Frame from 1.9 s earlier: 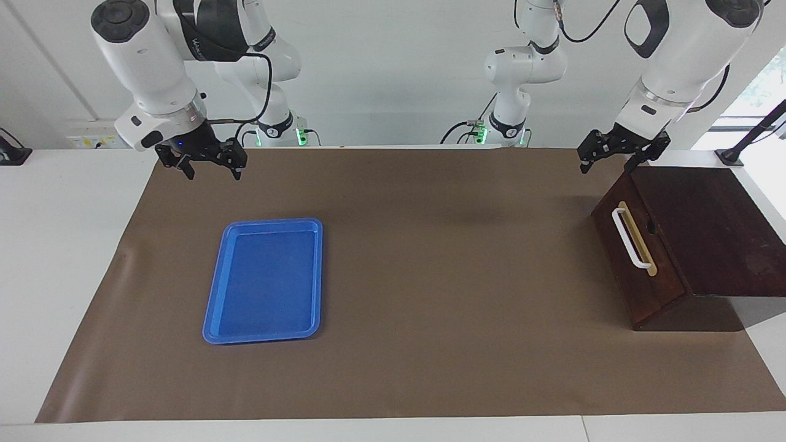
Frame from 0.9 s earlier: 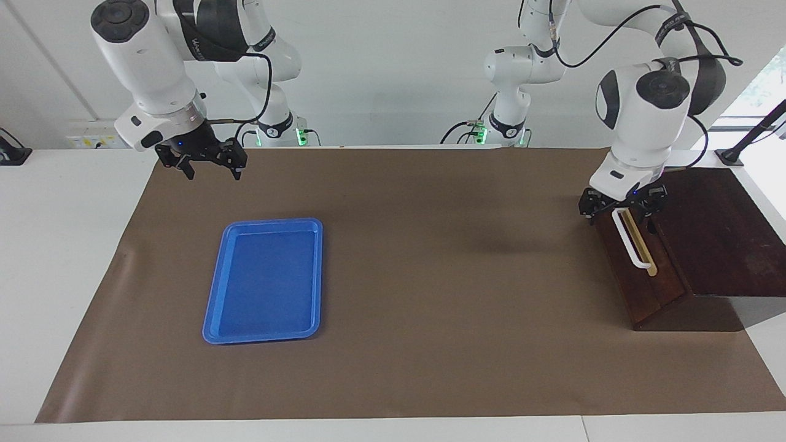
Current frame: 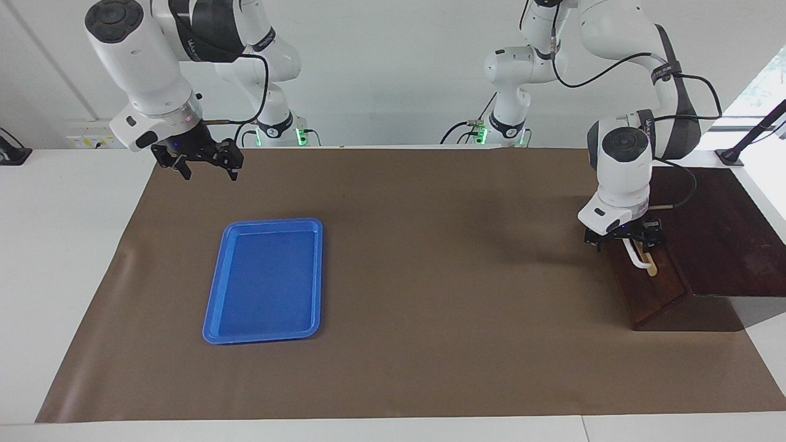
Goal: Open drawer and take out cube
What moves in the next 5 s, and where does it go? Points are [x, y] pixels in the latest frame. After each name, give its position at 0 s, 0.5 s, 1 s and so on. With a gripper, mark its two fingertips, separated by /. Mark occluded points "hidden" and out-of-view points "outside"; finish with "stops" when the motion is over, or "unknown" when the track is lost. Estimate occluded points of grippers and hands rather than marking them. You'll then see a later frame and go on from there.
wooden drawer with white handle: [682, 242] [673, 242] [645, 242] [629, 242] stops
yellow cube: hidden hidden [626, 230] [612, 230] [611, 230] [610, 230] [610, 230] [610, 230] [610, 230] [610, 227] [588, 216]
robot's left gripper: [602, 250]/[644, 250] [583, 255]/[623, 253] [551, 259]/[590, 255] [537, 261]/[575, 255] [538, 256]/[576, 248] [596, 245]/[627, 227] [626, 248]/[636, 219] [625, 241]/[632, 213] [622, 247]/[623, 219] [622, 248]/[620, 231] [615, 224]/[614, 204]

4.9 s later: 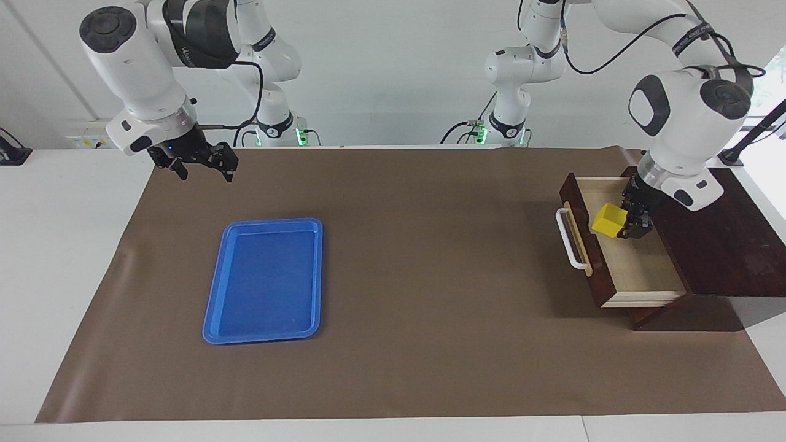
yellow cube: [609, 221] [529, 202] [473, 194] [451, 196] [445, 198] [445, 204] [445, 208] [445, 211] [433, 212] stops
robot's left gripper: [623, 235]/[622, 216] [549, 211]/[544, 191] [479, 210]/[473, 191] [467, 210]/[462, 192] [459, 212]/[454, 194] [461, 218]/[453, 200] [460, 220]/[453, 202] [462, 225]/[453, 207] [447, 223]/[440, 206] stops
robot's right gripper: [186, 176]/[228, 178] [195, 177]/[232, 186] [246, 190]/[263, 214] [308, 206]/[314, 237] [353, 200]/[355, 233] [370, 194]/[372, 226] [375, 197]/[374, 230] [391, 190]/[395, 221] [402, 190]/[409, 219] [405, 195]/[412, 225] [413, 196]/[420, 226]

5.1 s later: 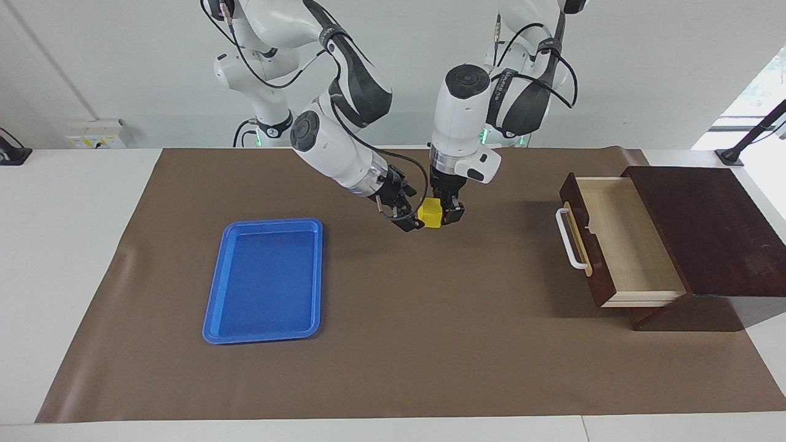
wooden drawer with white handle: [626, 242] [626, 242] [626, 242] [626, 242] [626, 242] [626, 242] [626, 242] [630, 242] [655, 242] [675, 242] [682, 242]
yellow cube: [430, 212] [430, 212] [430, 212] [430, 212] [429, 213] [405, 224] [297, 247] [259, 255] [266, 258] [271, 259] [273, 259]
robot's left gripper: [446, 224]/[438, 207] [446, 224]/[438, 207] [446, 224]/[438, 207] [446, 224]/[438, 207] [450, 227]/[439, 204] [498, 241]/[484, 210] [562, 257]/[551, 225] [587, 257]/[579, 225] [613, 256]/[605, 224] [634, 255]/[626, 224] [642, 254]/[635, 224]
robot's right gripper: [413, 196]/[420, 226] [415, 197]/[422, 224] [419, 198]/[424, 224] [420, 205]/[423, 223] [420, 206]/[423, 224] [397, 216]/[399, 234] [287, 240]/[285, 260] [255, 249]/[253, 267] [260, 252]/[258, 270] [268, 252]/[267, 270] [261, 242]/[260, 272]

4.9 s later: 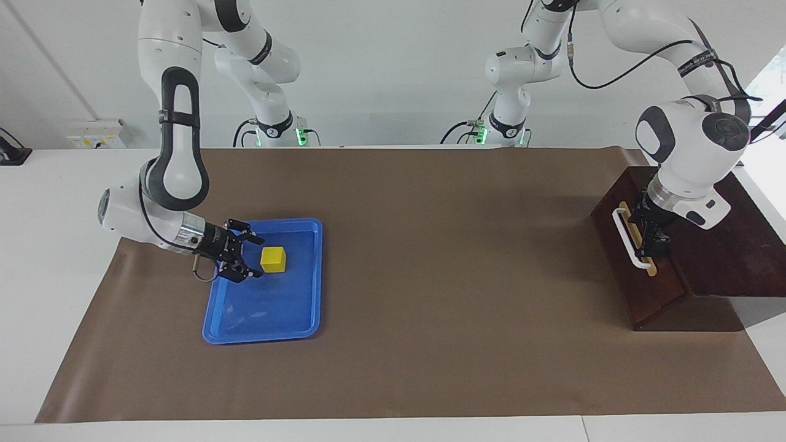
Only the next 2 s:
robot's left gripper: [642, 255]/[635, 224] [641, 254]/[635, 223] [633, 231]/[638, 200] [602, 206]/[629, 186] [586, 179]/[622, 169]
robot's right gripper: [262, 243]/[261, 273] [245, 207]/[252, 234] [196, 166]/[226, 180] [179, 164]/[221, 167] [176, 165]/[219, 165]

